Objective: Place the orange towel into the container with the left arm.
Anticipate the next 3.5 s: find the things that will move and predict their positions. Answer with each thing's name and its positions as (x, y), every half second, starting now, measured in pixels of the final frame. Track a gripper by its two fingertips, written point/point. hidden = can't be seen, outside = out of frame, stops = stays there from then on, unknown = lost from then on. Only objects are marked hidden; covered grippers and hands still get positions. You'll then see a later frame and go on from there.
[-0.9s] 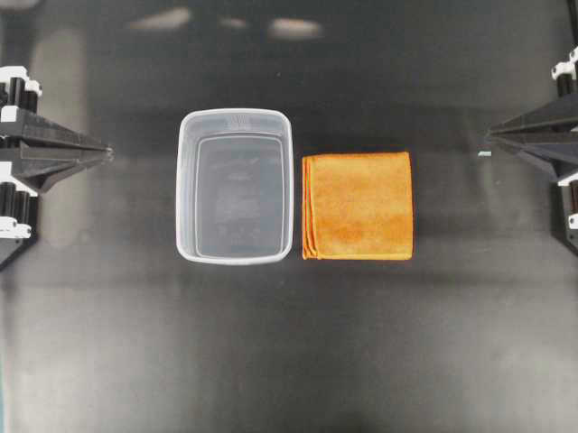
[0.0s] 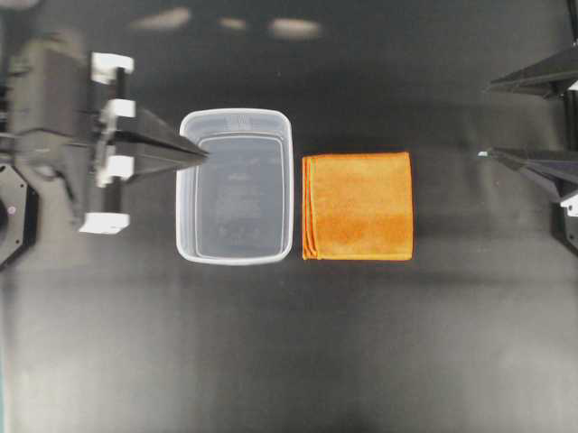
orange towel: (358, 207) (358, 207) (358, 207) (360, 205) (370, 195) (369, 182) (253, 167) (239, 170)
robot's left gripper: (200, 150)/(200, 157) (301, 149)/(302, 169) (356, 142)/(358, 203) (356, 172)/(352, 227) (356, 195)/(355, 212) (357, 165)/(356, 175) (243, 152)/(242, 161) (226, 157)/(225, 166)
robot's right gripper: (499, 161)/(494, 80) (527, 149)/(523, 68) (538, 145)/(532, 65) (537, 146)/(531, 66) (535, 147)/(529, 68) (534, 149)/(528, 71) (540, 149)/(533, 70) (539, 149)/(532, 71)

